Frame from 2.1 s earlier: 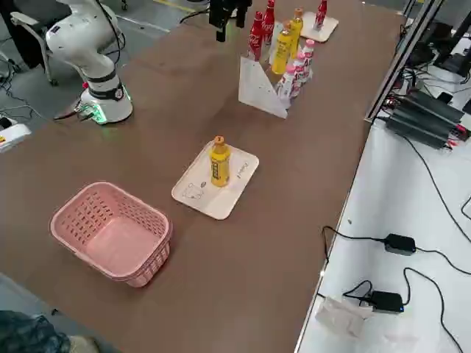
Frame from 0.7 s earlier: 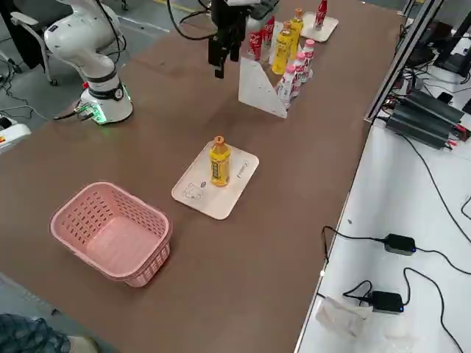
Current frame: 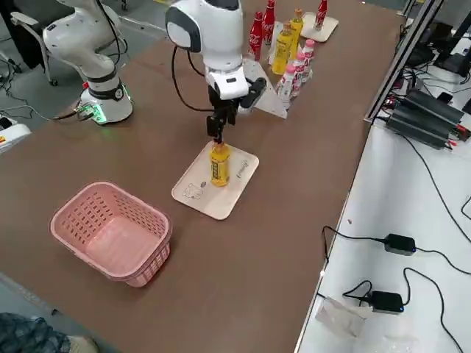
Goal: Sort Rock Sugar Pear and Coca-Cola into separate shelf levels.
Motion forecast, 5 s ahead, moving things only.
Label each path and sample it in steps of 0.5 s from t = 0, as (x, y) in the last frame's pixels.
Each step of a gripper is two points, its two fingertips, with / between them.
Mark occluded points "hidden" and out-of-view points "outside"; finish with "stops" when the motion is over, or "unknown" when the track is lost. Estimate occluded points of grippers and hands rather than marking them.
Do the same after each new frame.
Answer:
red Coca-Cola bottle: (321, 13) (321, 13) (321, 13) (321, 13) (319, 12) (313, 7) (307, 3) (300, 2) (290, 4) (281, 7) (282, 10)
robot's left gripper: outside outside outside (323, 1)/outside outside outside outside outside outside outside outside
robot's right gripper: (219, 140)/(231, 123) (213, 145)/(222, 127) (211, 146)/(220, 128) (211, 148)/(219, 130) (211, 147)/(217, 133) (212, 146)/(215, 138) (212, 145)/(215, 139) (214, 146)/(217, 138) (215, 145)/(217, 140) (214, 148)/(220, 134) (218, 150)/(224, 137)

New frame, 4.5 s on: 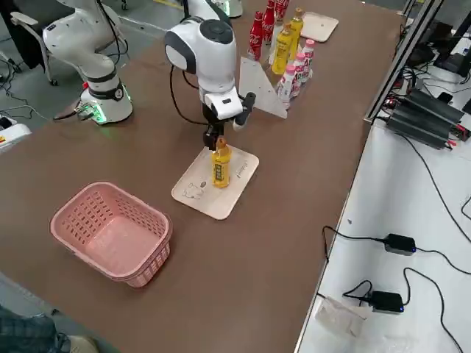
yellow pear drink bottle: (221, 164) (222, 163) (223, 159) (225, 140) (249, 85) (267, 58) (283, 37) (280, 43) (278, 49) (276, 55) (275, 56)
red Coca-Cola bottle: (281, 7) (282, 10) (282, 14) stops
robot's right gripper: (214, 148)/(220, 134) (218, 150)/(224, 137) (219, 148)/(223, 141) (225, 125)/(229, 117) (255, 61)/(258, 55) (273, 25)/(275, 18) (285, 14)/(287, 9) (284, 22)/(286, 17) (283, 28)/(284, 22) (278, 35)/(280, 30) (278, 37)/(279, 31)

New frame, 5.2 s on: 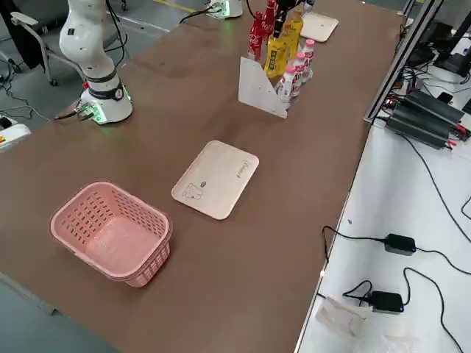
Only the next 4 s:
robot's right gripper: (276, 36)/(277, 31) (269, 43)/(271, 38) (273, 43)/(275, 37) (273, 44)/(277, 34) (281, 38)/(291, 22) (283, 68)/(291, 50) (262, 78)/(272, 59) (231, 62)/(246, 45) (221, 53)/(239, 38)

